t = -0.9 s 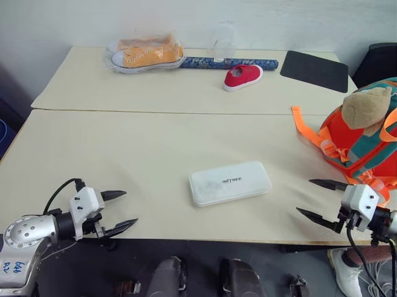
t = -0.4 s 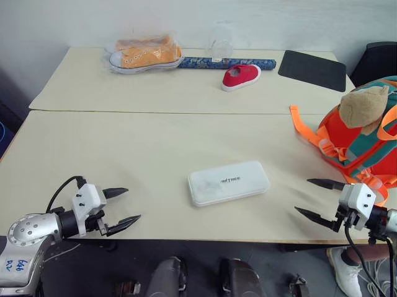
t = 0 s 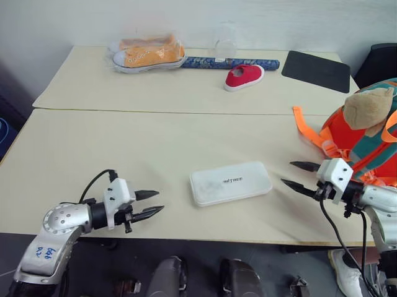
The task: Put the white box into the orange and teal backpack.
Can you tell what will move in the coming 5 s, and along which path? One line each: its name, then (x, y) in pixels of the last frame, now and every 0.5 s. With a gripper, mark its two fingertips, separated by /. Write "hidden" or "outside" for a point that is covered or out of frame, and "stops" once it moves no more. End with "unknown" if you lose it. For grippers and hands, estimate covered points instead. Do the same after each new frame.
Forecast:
white rectangular box: (230, 183) (230, 183) (230, 188) (231, 191) (229, 191) (226, 190) (222, 183) (216, 168) (212, 159) (187, 147) (158, 138)
orange and teal backpack: (374, 136) (374, 136) (374, 136) (374, 136) (374, 136) (374, 136) (374, 136) (374, 136) (374, 136) (338, 133) (295, 139)
beige plush zipper charm: (366, 110) (366, 110) (366, 110) (366, 110) (366, 110) (366, 110) (366, 110) (366, 110) (366, 110) (299, 108) (236, 122)
left gripper: (159, 192)/(164, 206) (184, 197)/(185, 199) (186, 192)/(186, 194) (181, 185)/(181, 187) (194, 185)/(192, 188) (207, 185)/(203, 189) (212, 183)/(208, 187) (203, 177)/(200, 176) (198, 173)/(195, 163) (180, 161)/(174, 153) (157, 153)/(149, 144)
right gripper: (289, 163)/(280, 179) (270, 171)/(269, 173) (271, 186)/(271, 188) (275, 197)/(275, 198) (271, 196)/(271, 197) (266, 195)/(266, 197) (261, 200)/(259, 204) (318, 206)/(305, 215) (367, 173)/(364, 176) (302, 153)/(289, 161) (248, 165)/(230, 176)

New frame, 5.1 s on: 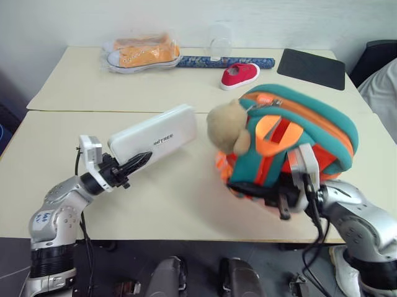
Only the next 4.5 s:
white rectangular box: (153, 137) (176, 124) (238, 129) (280, 126) hidden hidden hidden hidden hidden hidden
beige plush zipper charm: (228, 127) (252, 147) (259, 149) (257, 147) (252, 144) (251, 143) (249, 134) (196, 108) (204, 149) (205, 144)
left gripper: (153, 152)/(145, 144) (169, 143)/(162, 130) (222, 143)/(221, 129) (255, 140)/(257, 123) (229, 152)/(233, 125) (242, 161)/(246, 126) (240, 142)/(237, 127) (190, 109)/(187, 100) (201, 152)/(198, 144) (175, 182)/(171, 157)
right gripper: (243, 173)/(226, 184) (272, 183)/(260, 193) (273, 183)/(262, 194) (271, 182)/(259, 193) (269, 177)/(257, 187) (269, 175)/(256, 184) (270, 173)/(257, 182) (269, 176)/(256, 185) (272, 177)/(260, 187) (298, 171)/(281, 187)

